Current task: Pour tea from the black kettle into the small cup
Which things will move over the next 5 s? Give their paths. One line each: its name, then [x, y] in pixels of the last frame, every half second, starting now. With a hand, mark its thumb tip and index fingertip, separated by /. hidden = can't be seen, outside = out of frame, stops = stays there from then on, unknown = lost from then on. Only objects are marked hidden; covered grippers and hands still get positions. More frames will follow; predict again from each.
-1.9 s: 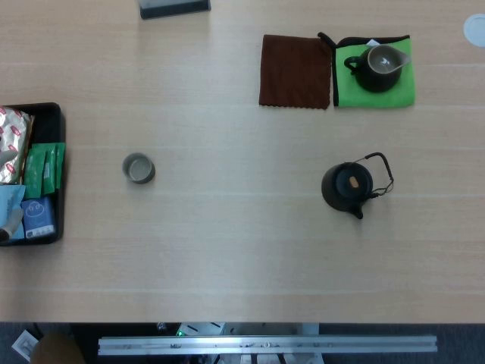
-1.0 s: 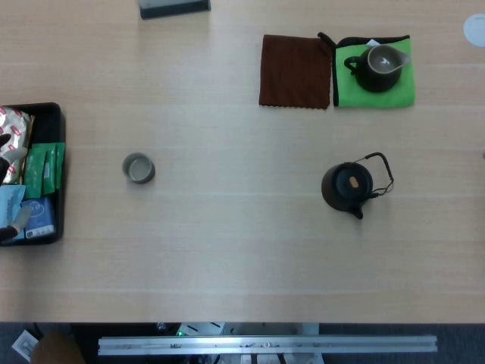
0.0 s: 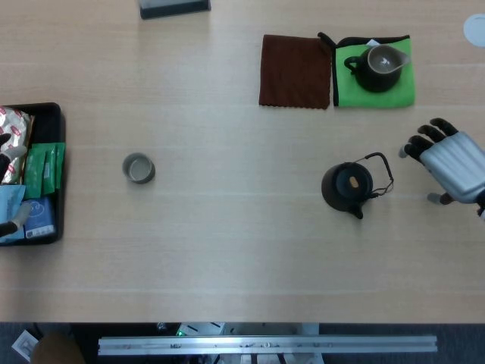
black kettle: [349, 187] [348, 188] [344, 192] [335, 199] [322, 203] [316, 204] [316, 204] [316, 204] [316, 204] [317, 207] [319, 210]
left robot hand: [27, 206]/[24, 149] [25, 205]/[21, 149] [23, 205]/[19, 150] [18, 207]/[13, 151] [14, 209]/[8, 152] [11, 210]/[5, 153] [20, 209]/[15, 152] [19, 210]/[15, 154] [14, 212]/[9, 156] stops
right robot hand: [430, 197]/[402, 155] [420, 204]/[391, 164] [419, 217]/[388, 179] [414, 238]/[380, 201] [401, 254]/[363, 221] [391, 264]/[351, 233] [384, 246]/[346, 212] [367, 249]/[329, 216] [362, 257]/[324, 226] [368, 259]/[332, 227] [369, 262]/[335, 233]

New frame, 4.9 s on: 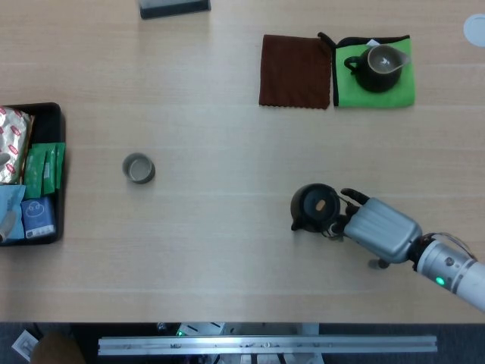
black kettle: [318, 209] [323, 214] [339, 212] [357, 211] [370, 203] [378, 188] [380, 182] [384, 176] [397, 167] [415, 160] [423, 158]
left robot hand: [12, 213]/[8, 157] [10, 213]/[5, 158] [11, 213]/[6, 157] [16, 213]/[12, 157] [25, 212]/[21, 156] [31, 212]/[30, 155] [30, 211]/[29, 155] [30, 211]/[28, 155] [33, 209]/[32, 153] [69, 203]/[78, 152] [117, 192]/[132, 150]
right robot hand: [371, 263]/[333, 233] [365, 257]/[339, 233] [364, 243]/[349, 223] [372, 230]/[364, 212] [373, 221]/[377, 199] [368, 211]/[387, 185] [370, 192]/[388, 179] [374, 180]/[391, 174] [383, 175]/[400, 167] [400, 168]/[417, 161] [409, 165]/[427, 158]

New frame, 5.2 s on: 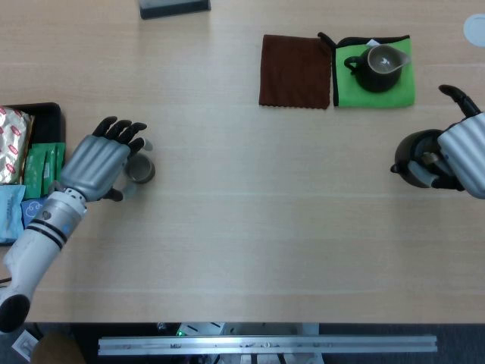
black kettle: [424, 158] [426, 159] [429, 161] [431, 162] [434, 162] [435, 162] [433, 161] [433, 158] [437, 159] [442, 159] [445, 158]
small grey cup: [139, 168] [139, 168] [139, 168] [139, 169] [141, 170] [151, 172] [197, 181] [236, 188] [249, 190] [256, 191] [258, 192]
left robot hand: [133, 187]/[150, 148] [136, 186]/[150, 147] [136, 187]/[148, 150] [136, 189]/[147, 153] [140, 189]/[151, 154] [149, 190]/[161, 157] [191, 198]/[208, 166] [230, 202]/[248, 174] [243, 204]/[261, 177] [251, 207]/[269, 180] [253, 209]/[273, 182]
right robot hand: [411, 165]/[428, 158] [413, 165]/[431, 159] [416, 166]/[434, 160] [418, 167]/[436, 161] [421, 167]/[439, 160] [422, 167]/[440, 160] [421, 167]/[440, 160] [421, 165]/[440, 158] [425, 165]/[444, 158] [430, 165]/[448, 158] [433, 165]/[451, 158]

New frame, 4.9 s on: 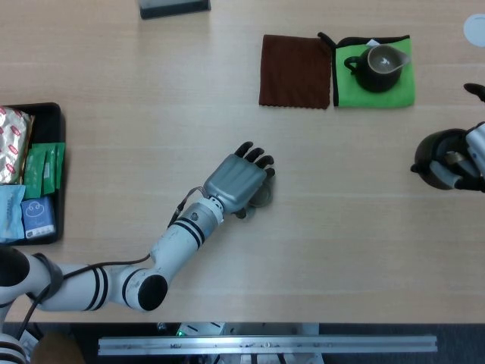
black kettle: [445, 158] [447, 158] [433, 161] [402, 157] [361, 158] [334, 160] [308, 162] [295, 157] [292, 154] [296, 150] [298, 150]
left robot hand: [253, 209]/[272, 182] [255, 209]/[276, 180] [223, 184]/[244, 143] [133, 165]/[146, 115] [98, 172]/[108, 120] [95, 177]/[104, 123] [93, 182]/[101, 127] [92, 184]/[99, 130] stops
right robot hand: [433, 165]/[451, 158] [435, 165]/[453, 158] [420, 168]/[437, 161] [383, 170]/[399, 163] [343, 172]/[356, 165] [313, 175]/[325, 166] [288, 178]/[299, 168] [276, 177]/[286, 166] [271, 176]/[282, 163] [273, 174]/[283, 161] [275, 174]/[286, 161]

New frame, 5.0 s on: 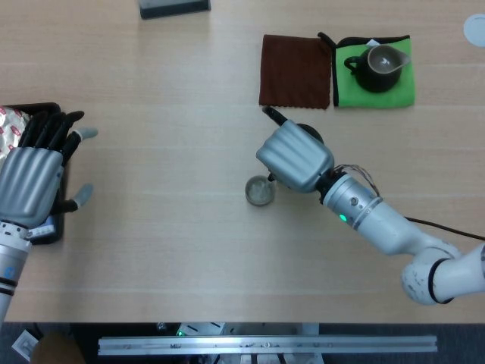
black kettle: [298, 150] [293, 158] [298, 159] [336, 154] [373, 157] [378, 165] [376, 169] [374, 172] stops
left robot hand: [90, 186]/[96, 132] [91, 186]/[97, 133] [95, 187]/[101, 133] [99, 189]/[107, 135] [99, 191]/[107, 137] stops
right robot hand: [275, 174]/[286, 161] [273, 178]/[284, 167] [279, 176]/[288, 167] [318, 165]/[329, 157] [357, 164]/[367, 155] [364, 170]/[374, 159] [363, 174]/[373, 163] [363, 178]/[373, 166] [364, 186]/[374, 167] [361, 192]/[371, 168] [358, 193]/[368, 164]

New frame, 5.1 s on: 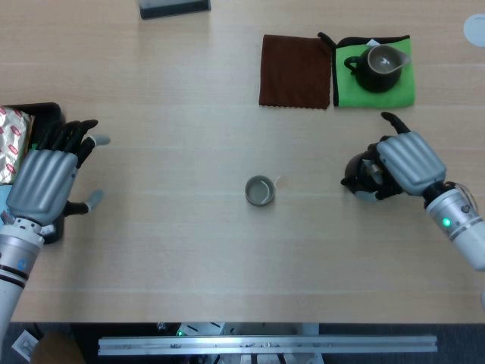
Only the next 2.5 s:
left robot hand: [100, 193]/[108, 140] [99, 190]/[107, 138] [91, 186]/[97, 131] [59, 180]/[58, 124] [29, 191]/[23, 135] [17, 202]/[8, 147]
right robot hand: [358, 193]/[367, 163] [358, 190]/[367, 159] [384, 176]/[374, 128] outside outside outside

